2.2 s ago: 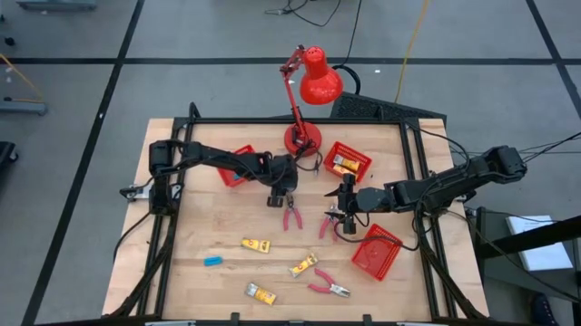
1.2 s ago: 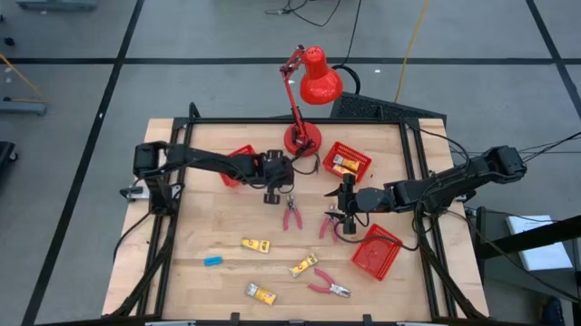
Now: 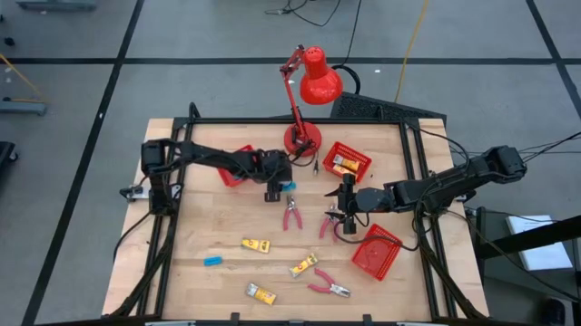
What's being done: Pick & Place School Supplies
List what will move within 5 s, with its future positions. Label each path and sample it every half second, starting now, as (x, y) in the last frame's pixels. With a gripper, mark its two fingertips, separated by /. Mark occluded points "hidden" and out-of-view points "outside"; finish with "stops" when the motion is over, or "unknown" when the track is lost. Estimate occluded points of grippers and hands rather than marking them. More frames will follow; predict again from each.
blue eraser: (287, 187) (288, 187) (289, 188) (290, 188) hidden hidden (244, 167) stops
robot's left gripper: (283, 174)/(283, 185) (287, 173)/(288, 183) (290, 180)/(291, 190) (291, 189)/(291, 194) (285, 184)/(285, 185) (264, 167)/(265, 169) (243, 157)/(244, 158) (238, 159)/(242, 165) (238, 157)/(243, 165) (224, 202)/(224, 212) (220, 237)/(220, 247)

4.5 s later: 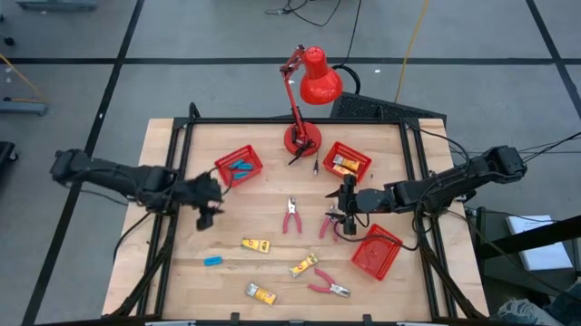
robot's left gripper: (224, 202)/(224, 212) (220, 237)/(220, 247) (214, 256)/(214, 266) (214, 256)/(214, 266) (214, 257)/(215, 266) (213, 258)/(214, 267) (214, 261)/(215, 262) (222, 231)/(222, 232) (224, 238)/(224, 241) (219, 247)/(216, 262) (220, 251)/(219, 260)
robot's right gripper: (324, 213)/(325, 198) (325, 218)/(325, 202) (327, 227)/(327, 212) (327, 228)/(327, 212) (327, 226)/(327, 211) stops

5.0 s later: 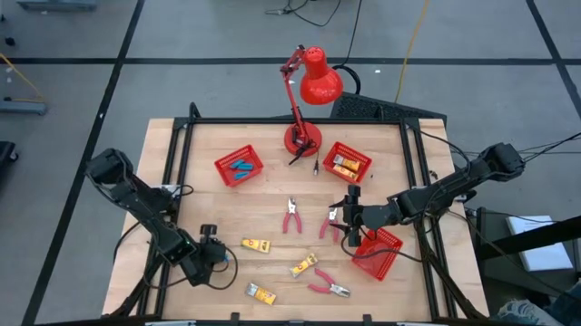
blue eraser: (220, 257) (226, 248) (239, 231) (261, 223) (243, 179) (240, 170) (238, 163) (240, 165) stops
robot's left gripper: (220, 251)/(219, 260) (224, 252)/(224, 255) (241, 229)/(242, 232) (263, 222)/(263, 226) (247, 179)/(248, 182) (241, 161)/(242, 164) (239, 165)/(241, 167) (238, 160)/(244, 169) (248, 163)/(252, 173) (258, 184)/(258, 196) (257, 175)/(258, 188)
robot's right gripper: (329, 223)/(329, 208) (329, 223)/(329, 208) (328, 223)/(329, 208) (329, 223)/(329, 208) (328, 223)/(328, 208) (328, 223)/(328, 208) (328, 223)/(328, 207) (326, 218)/(327, 203) (325, 214)/(326, 199) (327, 215)/(327, 200) (323, 209)/(324, 194)

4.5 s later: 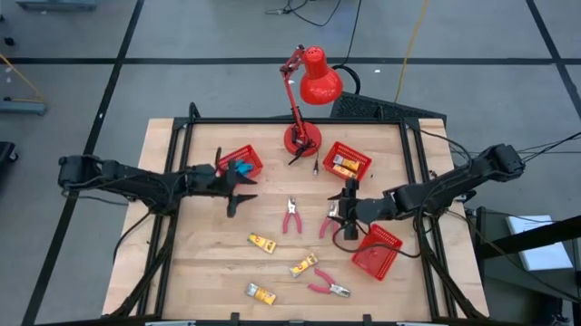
pink-handled pliers: (330, 223) hidden hidden hidden hidden (323, 224) (331, 220) (354, 232) hidden hidden hidden
robot's right gripper: (327, 215)/(327, 200) (323, 209)/(324, 194) (324, 234)/(323, 219) (327, 233)/(324, 219) (320, 229)/(319, 220) (312, 216)/(312, 214) (320, 211)/(321, 209) (345, 224)/(345, 222) (372, 245)/(373, 243) (373, 250)/(374, 249) (363, 242)/(363, 241)

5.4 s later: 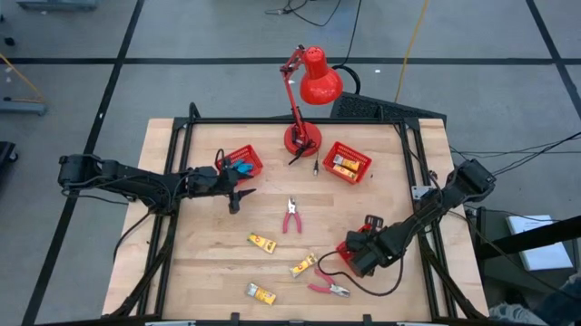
pink-handled pliers: (291, 216) (291, 216) (291, 216) (291, 216) (291, 216) (291, 216) (291, 218) (303, 221) (330, 224) (356, 240) (360, 251)
robot's right gripper: (360, 246)/(361, 240) (355, 242)/(356, 234) (314, 237)/(314, 228) (292, 234)/(294, 220) (295, 225)/(299, 211) (293, 225)/(297, 211) (296, 219)/(297, 217) (297, 211)/(298, 209) (332, 210)/(333, 208) (362, 233)/(363, 232) (374, 251)/(375, 250)

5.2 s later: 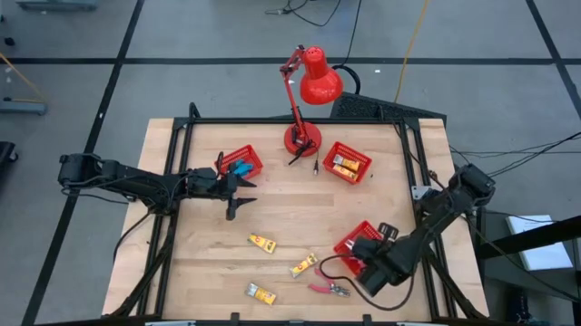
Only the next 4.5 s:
robot's right gripper: (369, 250)/(370, 248) (367, 252)/(369, 247) (366, 246)/(372, 234) (330, 275)/(332, 263) (324, 285)/(326, 273) (323, 286)/(326, 274) (324, 282)/(325, 280) (313, 287)/(313, 285) (340, 251)/(340, 249) (356, 242)/(356, 240)

